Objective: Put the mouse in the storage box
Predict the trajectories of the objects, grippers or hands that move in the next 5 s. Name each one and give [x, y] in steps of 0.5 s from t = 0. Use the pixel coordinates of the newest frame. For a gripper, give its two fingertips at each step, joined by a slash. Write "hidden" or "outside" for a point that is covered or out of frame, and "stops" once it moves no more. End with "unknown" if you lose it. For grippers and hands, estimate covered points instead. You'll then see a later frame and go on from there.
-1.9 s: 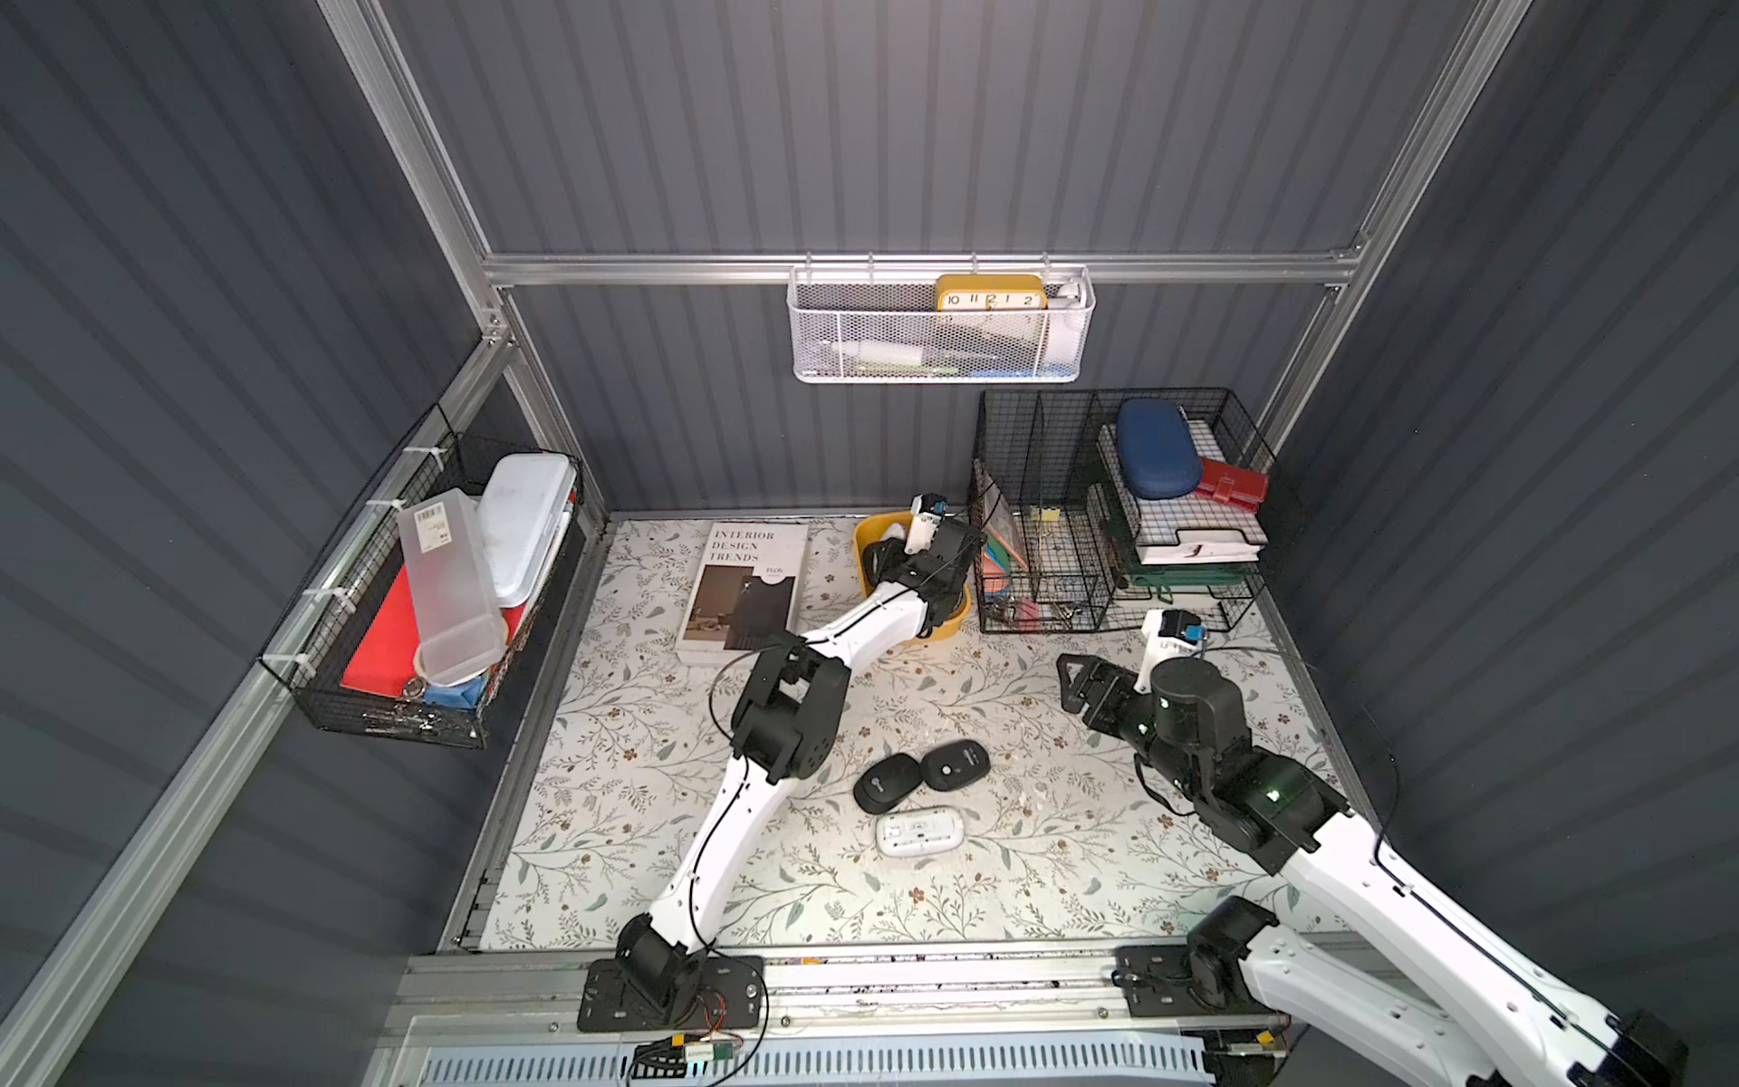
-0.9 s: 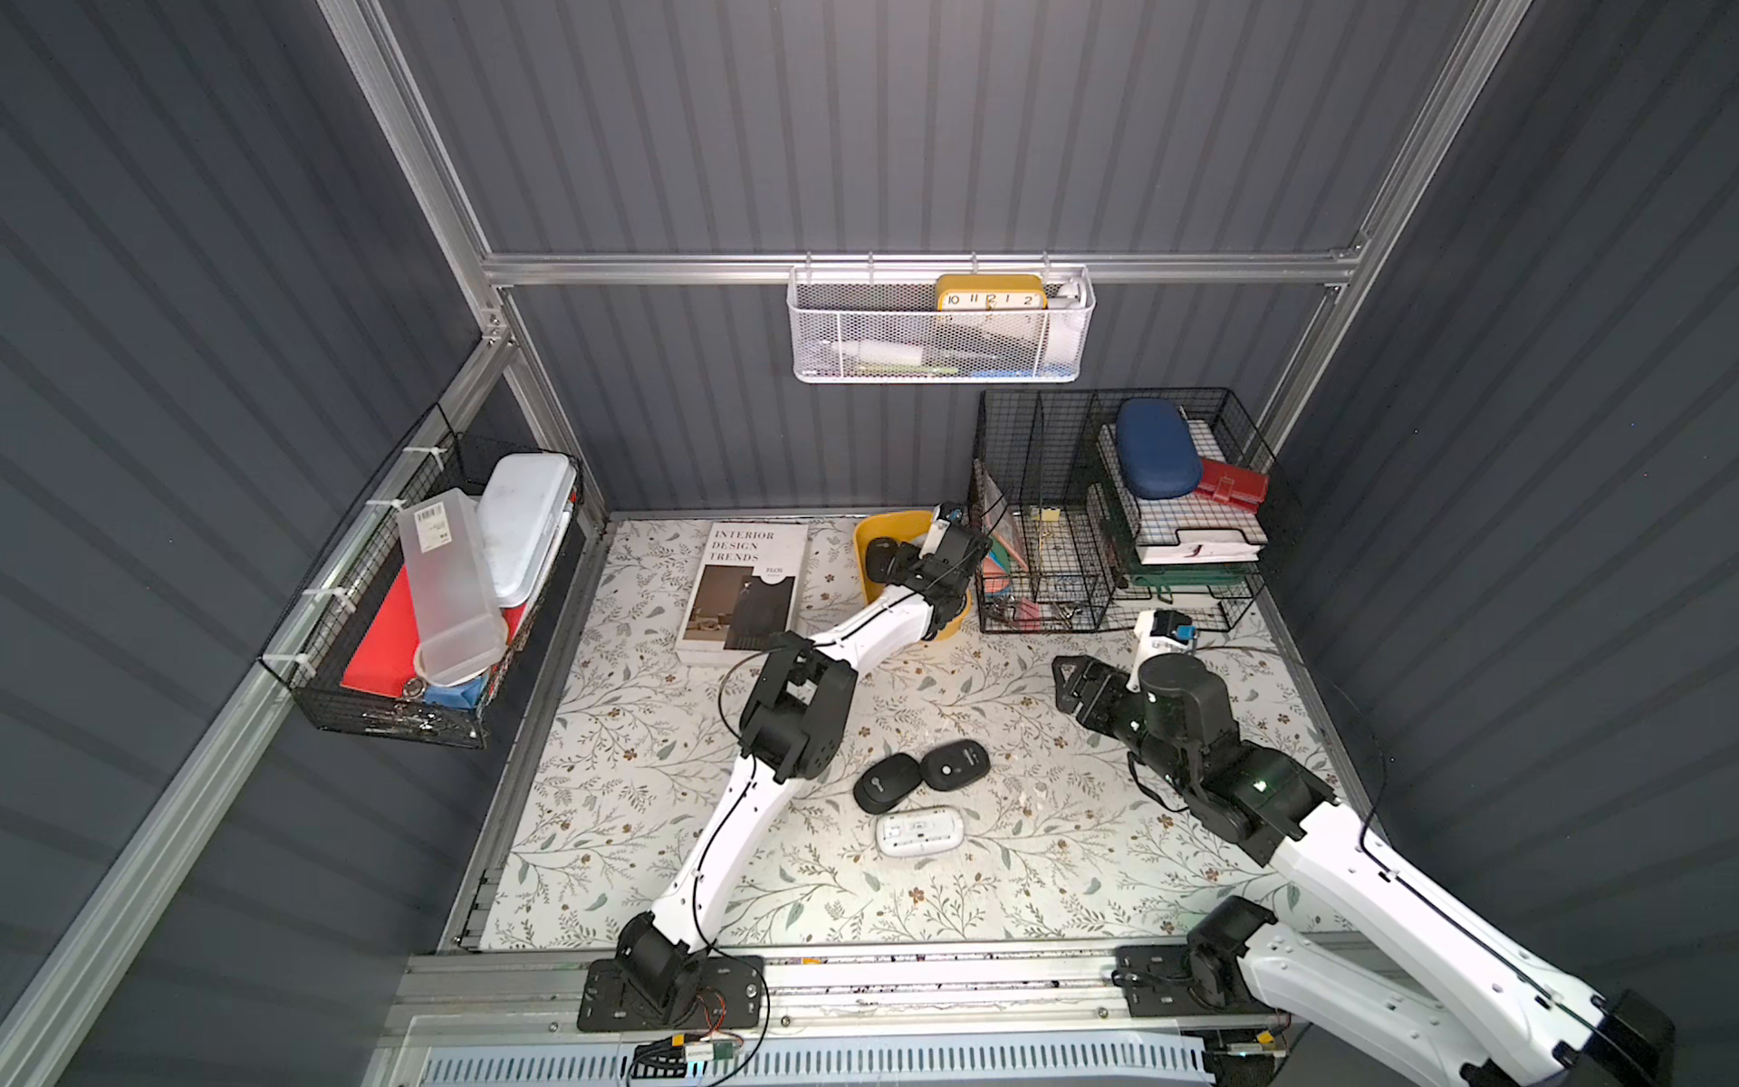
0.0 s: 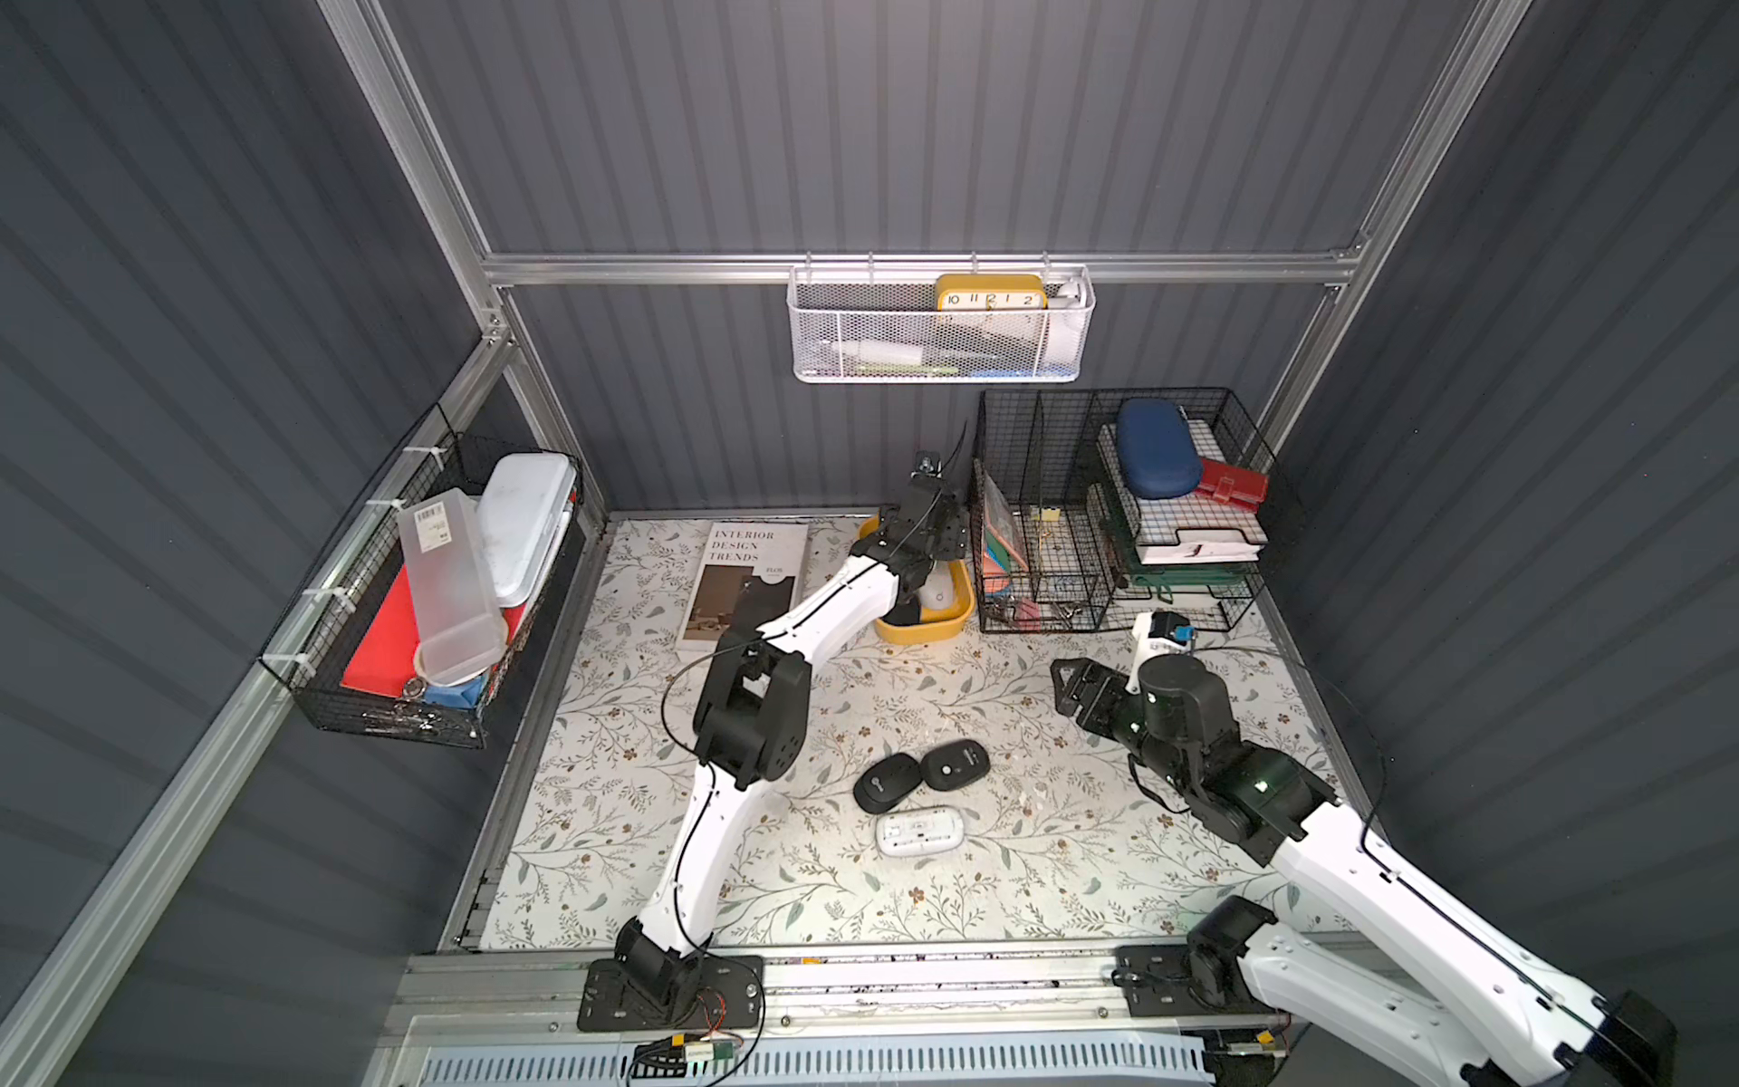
black mouse: [954, 764] [954, 764] [954, 764] [953, 763] [943, 759] [929, 749] [927, 728] stops
left gripper: [916, 549]/[954, 554] [908, 530]/[924, 563] [929, 625]/[929, 666] [929, 674]/[929, 717] [925, 670]/[923, 715] [922, 669]/[919, 715] [918, 667]/[917, 715] stops
right gripper: [1054, 663]/[1060, 709] [1024, 688]/[1035, 731] [1005, 717]/[1003, 761] [982, 721]/[982, 764] [953, 726]/[963, 774] [934, 723]/[947, 768] [937, 698]/[946, 740] [932, 691]/[943, 733] [920, 691]/[940, 734] stops

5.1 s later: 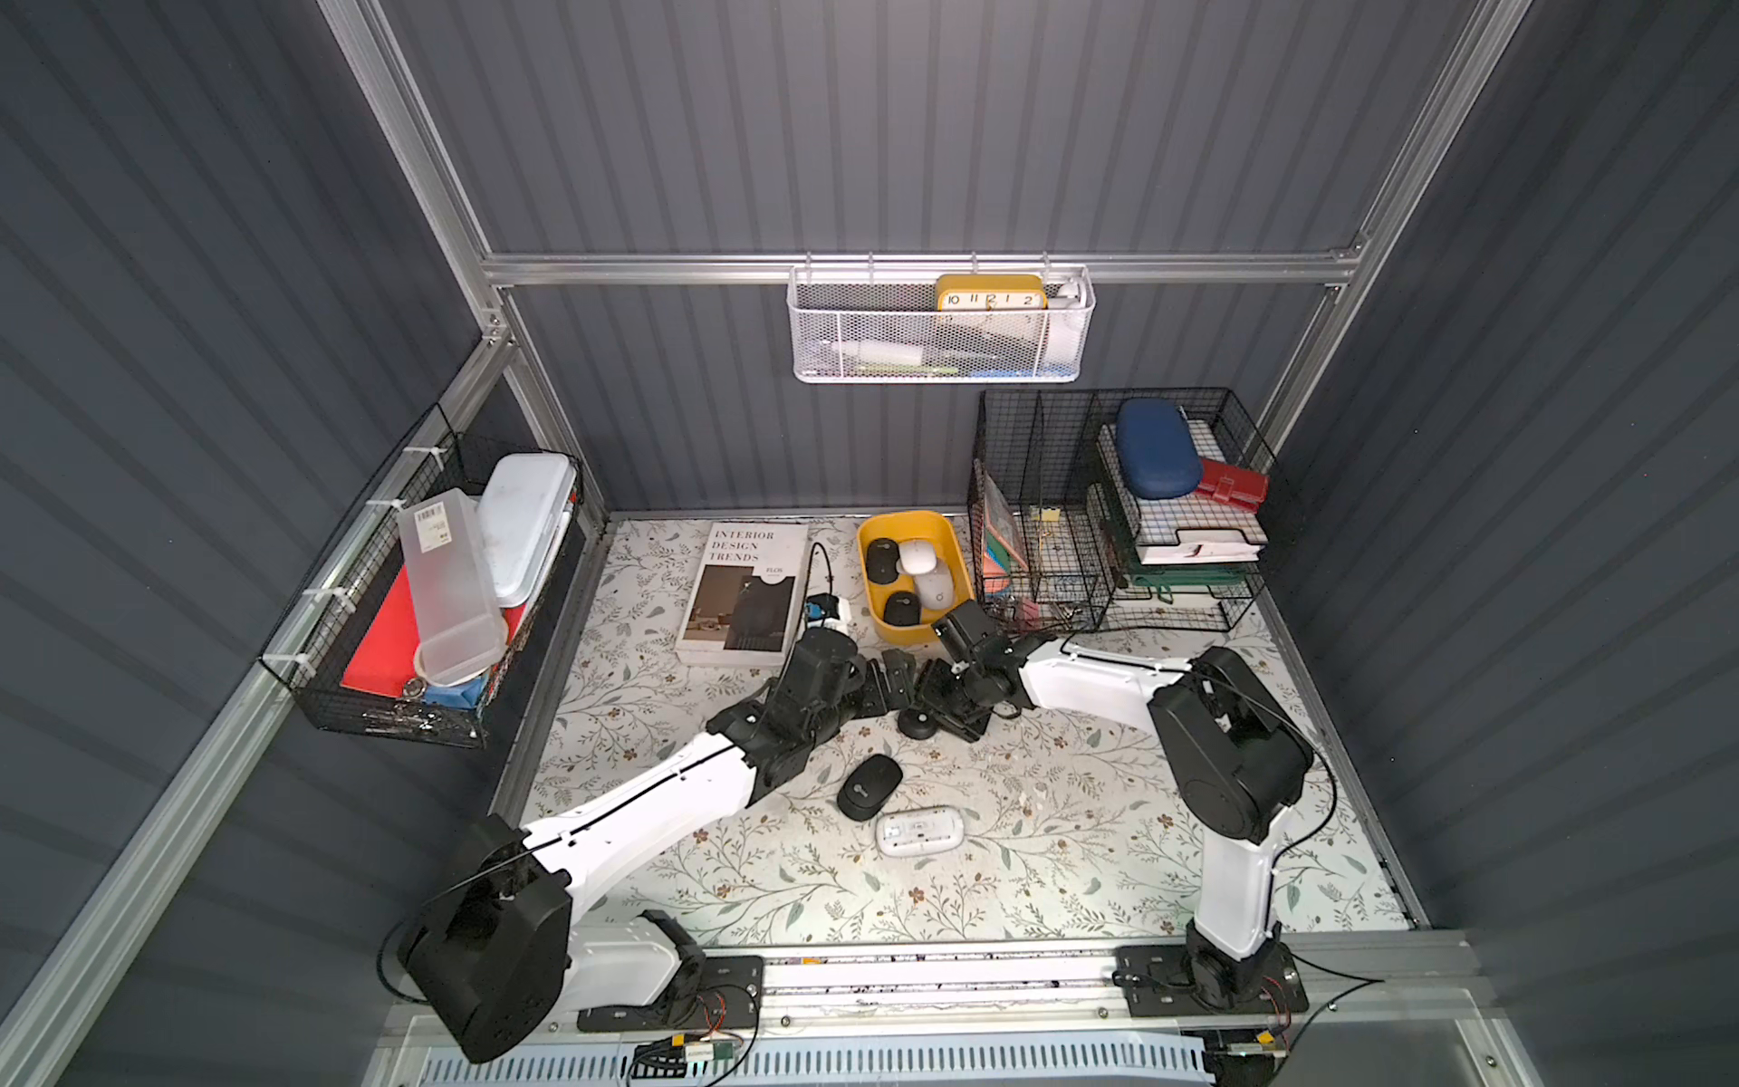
black mouse: [918, 717] [908, 701] [948, 696] [933, 591] hidden hidden hidden [937, 598] stops
left gripper: [908, 658]/[910, 707] [905, 655]/[910, 707] [861, 628]/[872, 671] [831, 600]/[844, 643] [819, 591]/[833, 637] [816, 594]/[830, 640] [815, 595]/[829, 641] [825, 603]/[836, 646] [890, 644]/[898, 682] [922, 705]/[925, 748] [859, 759]/[918, 775]
right gripper: [916, 688]/[937, 728] [905, 677]/[924, 715] [951, 669]/[962, 715] [925, 574]/[941, 613] [888, 571]/[911, 608] [886, 579]/[912, 612] [888, 580]/[915, 612] [914, 574]/[933, 609] [969, 647]/[975, 692] [983, 685]/[986, 731] [984, 692]/[984, 738]

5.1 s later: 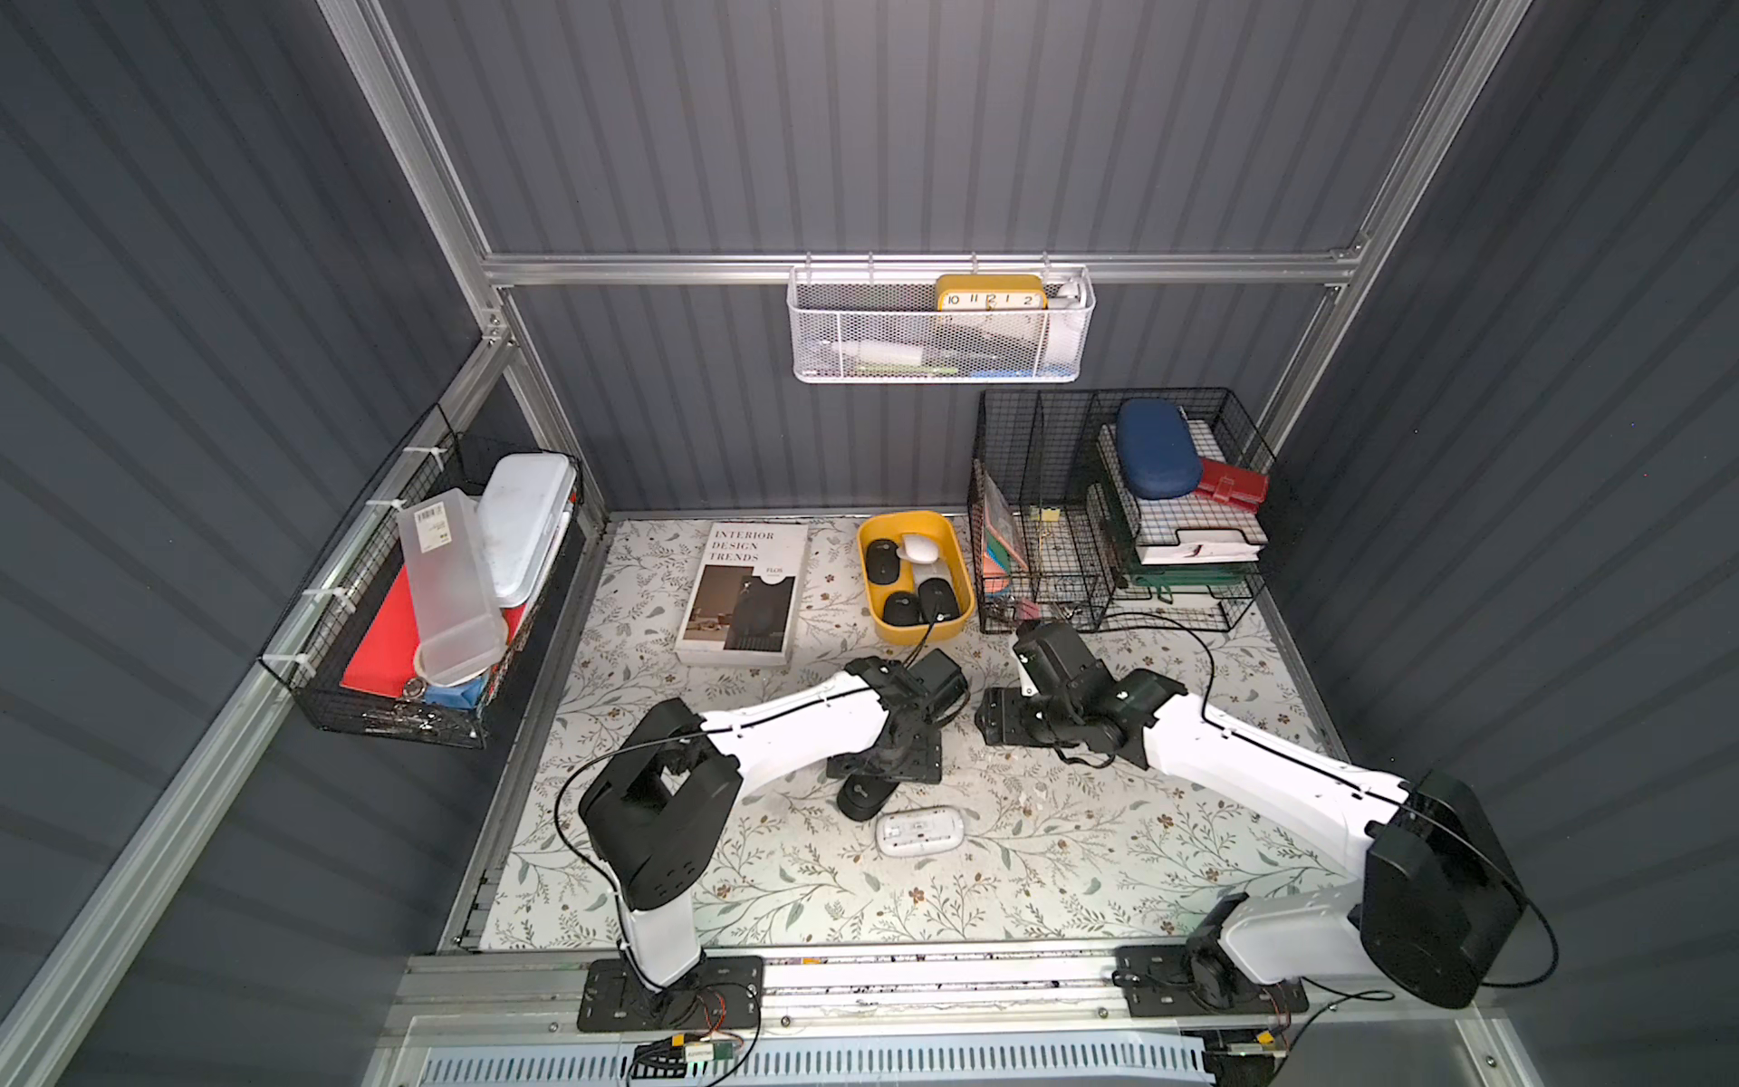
black mouse: [869, 788] [871, 789] [875, 791] [879, 789] [891, 775] [904, 723] [902, 604] [886, 565] [897, 573] stops
left gripper: [845, 769]/[916, 780] [836, 782]/[908, 792] [840, 788]/[908, 796] [848, 788]/[908, 796] [861, 775]/[917, 783] [874, 725]/[929, 732] [874, 612]/[927, 613] [861, 573]/[910, 571] [874, 581]/[922, 579] [882, 589]/[935, 589] [899, 613]/[936, 630]
right gripper: [984, 693]/[984, 739] [977, 696]/[980, 742] [975, 696]/[978, 742] [973, 694]/[976, 740] [978, 692]/[979, 739] [998, 684]/[998, 732] [1035, 668]/[1032, 715] [1030, 674]/[1024, 720] [1024, 677]/[1019, 723] [1015, 685]/[1009, 731] [992, 719]/[988, 766]

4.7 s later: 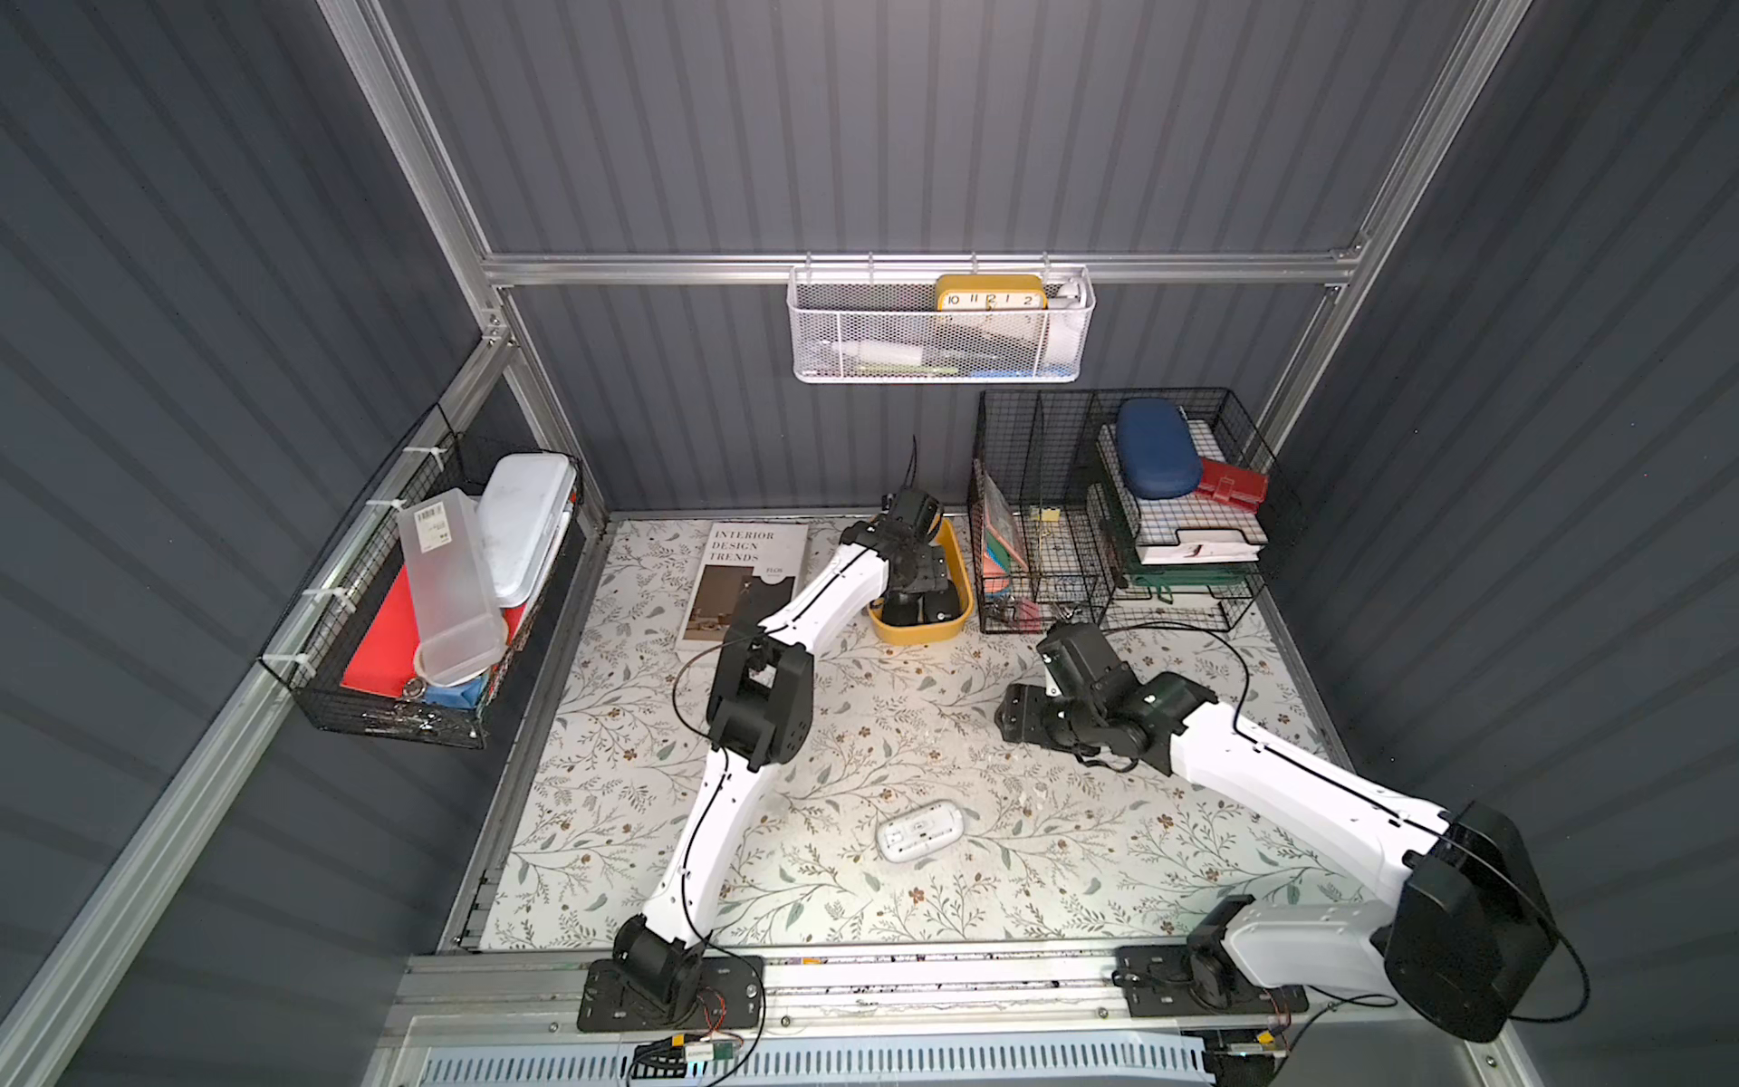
left gripper: [883, 590]/[940, 590] [910, 629]/[933, 657] [928, 704]/[933, 748] [931, 801]/[936, 844] [910, 813]/[916, 854] [902, 822]/[912, 863] [911, 821]/[920, 864] [922, 815]/[930, 858] [898, 780]/[911, 819] [835, 744]/[867, 766] [799, 734]/[845, 746]
right gripper: [1008, 690]/[1003, 736] [982, 738]/[978, 786] [963, 770]/[961, 819] [955, 778]/[951, 827] [948, 770]/[937, 819] [942, 779]/[932, 828] [942, 773]/[933, 823] [941, 761]/[940, 815] [932, 791]/[961, 819] [922, 822]/[970, 820] [915, 839]/[967, 816]

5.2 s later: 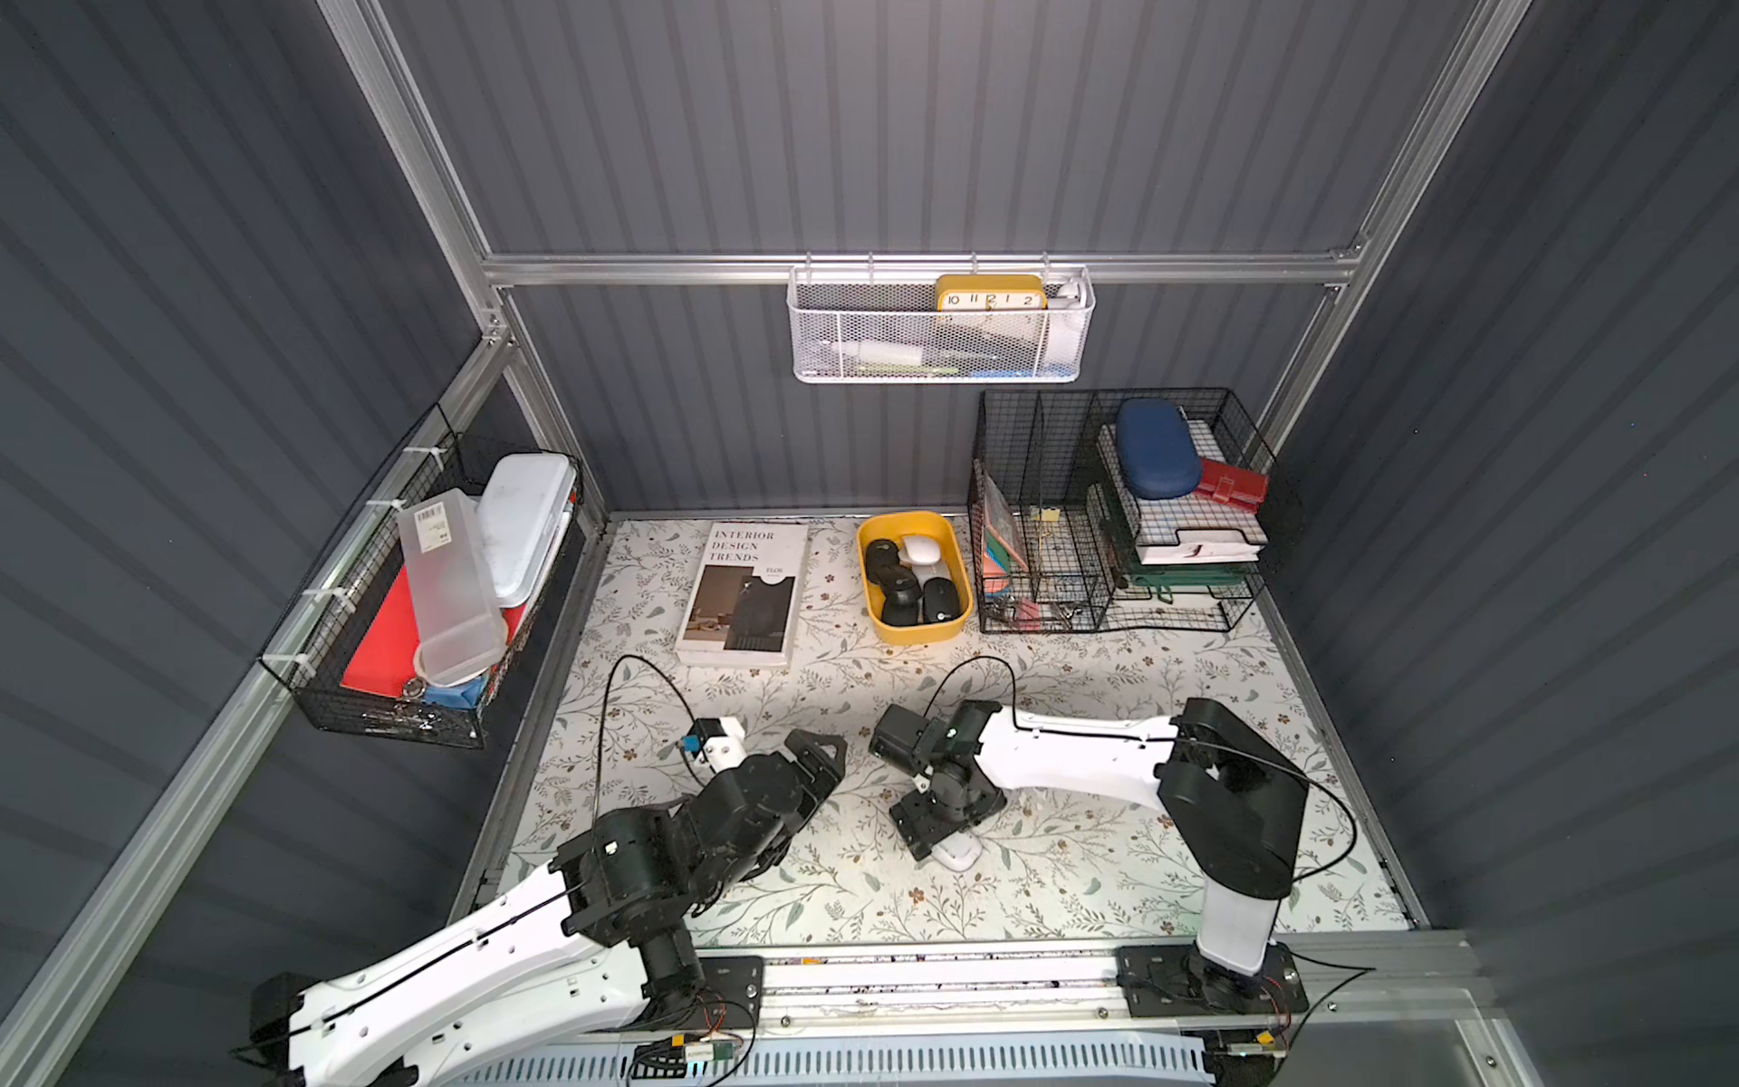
white mouse: [948, 840] [951, 837] [969, 758] [965, 690] [966, 690] [960, 688] [956, 688] [948, 675] [927, 625] hidden hidden
left gripper: [796, 734]/[842, 745] [780, 731]/[831, 736] [834, 726]/[881, 732] [924, 719]/[963, 722] [929, 690]/[959, 688] [942, 690]/[972, 688] [940, 691]/[967, 688] [935, 682]/[960, 679] [911, 630]/[938, 629] [901, 590]/[930, 595] [889, 570]/[921, 578]
right gripper: [913, 845]/[967, 815] [924, 834]/[965, 815] [953, 737]/[987, 745] [953, 665]/[987, 703] [950, 662]/[981, 709] [946, 658]/[981, 709] [945, 658]/[974, 709] [960, 651]/[984, 705] [1031, 627]/[1048, 692] [1054, 653]/[1085, 712] [1061, 669]/[1100, 724]

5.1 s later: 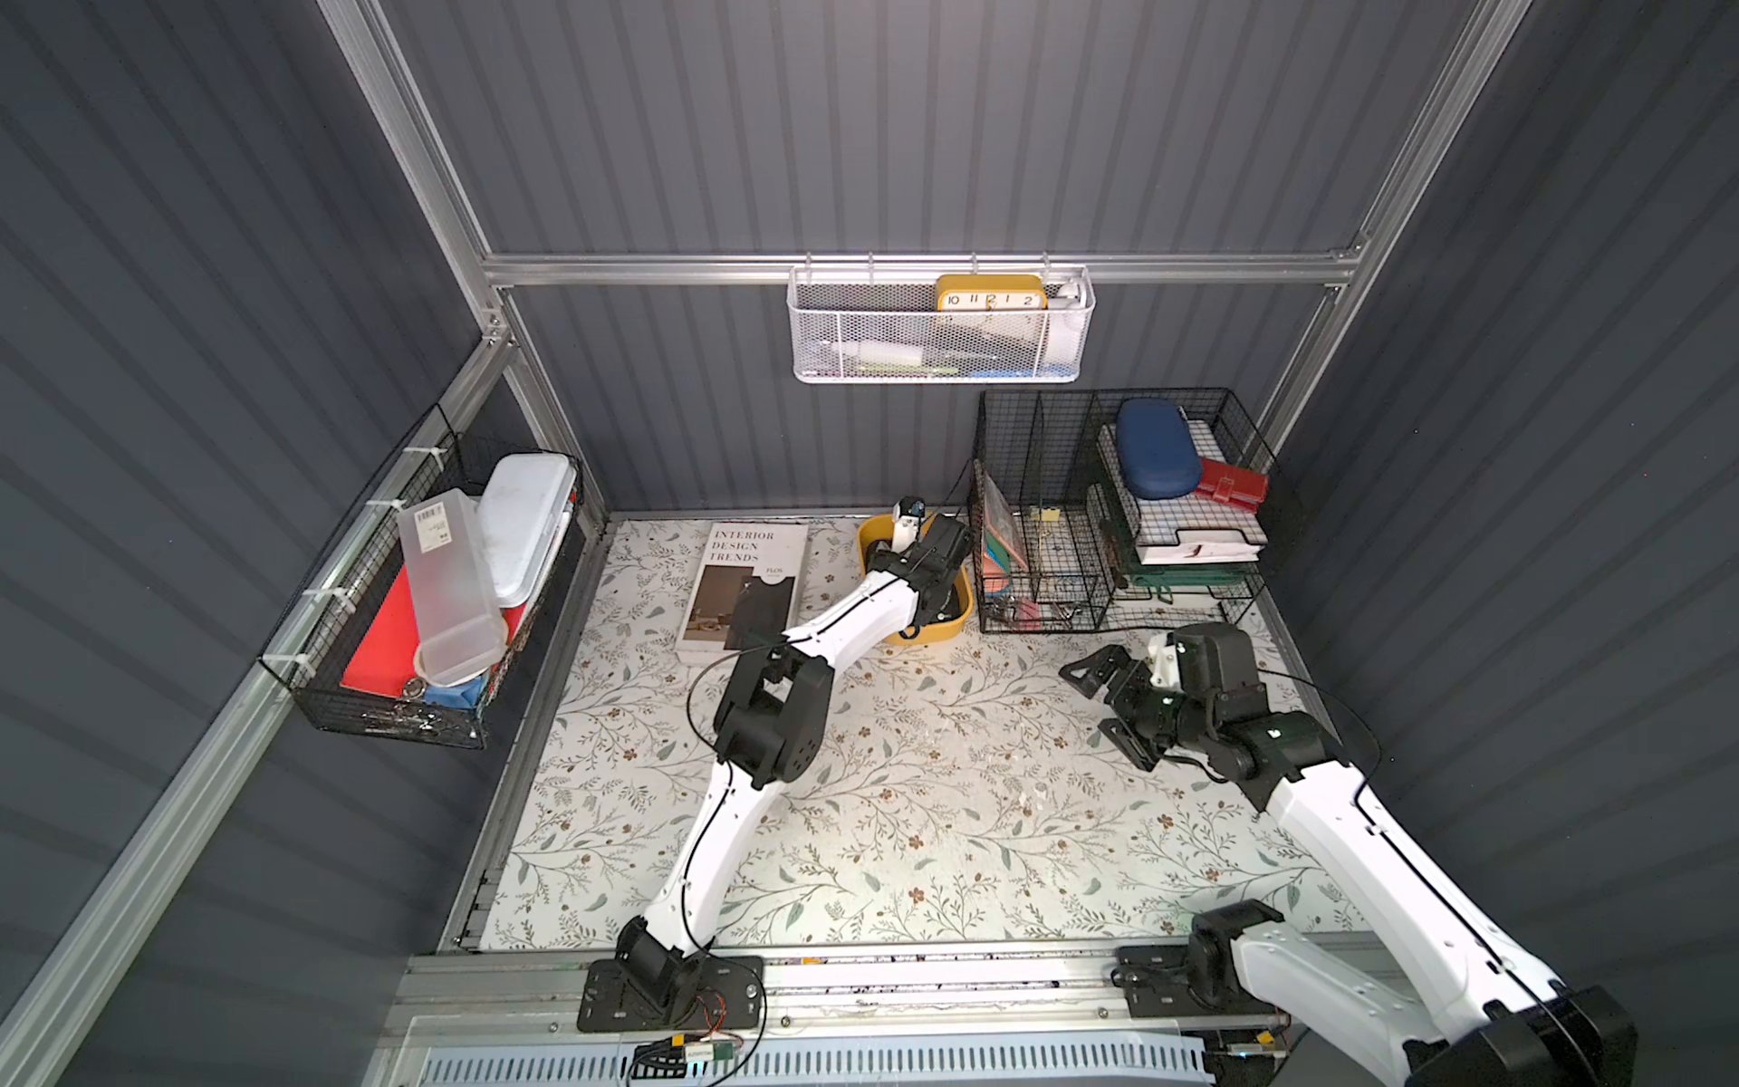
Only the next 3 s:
left gripper: [886, 568]/[918, 576] [881, 563]/[918, 576] [874, 538]/[906, 557] [865, 502]/[888, 528] [714, 518]/[759, 564] [671, 546]/[715, 598] [662, 570]/[698, 622]
right gripper: [1060, 671]/[1100, 726] [1060, 678]/[1100, 732] [1082, 657]/[1108, 707] [1115, 624]/[1121, 666] [1138, 634]/[1129, 672] [1133, 648]/[1122, 685] [1123, 664]/[1115, 699]

